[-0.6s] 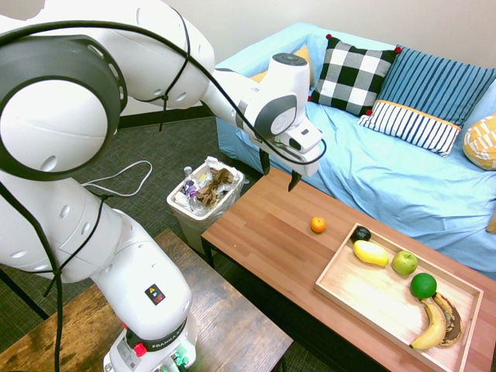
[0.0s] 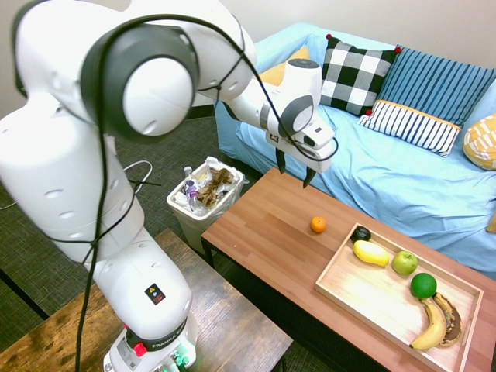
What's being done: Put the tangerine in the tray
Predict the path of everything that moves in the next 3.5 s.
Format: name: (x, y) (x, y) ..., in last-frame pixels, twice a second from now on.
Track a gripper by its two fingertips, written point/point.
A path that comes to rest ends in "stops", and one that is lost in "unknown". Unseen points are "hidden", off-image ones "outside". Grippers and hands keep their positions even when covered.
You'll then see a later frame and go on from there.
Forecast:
orange tangerine: (318, 225) (318, 225) (318, 225) (317, 224) (317, 223) (324, 219) (357, 258) (368, 289)
robot gripper: (282, 173)/(304, 188) (296, 194)/(315, 209) (310, 215)/(325, 230) (311, 217)/(324, 231) (312, 219)/(323, 231) (320, 215)/(329, 226) (353, 254)/(362, 266) (365, 285)/(373, 299)

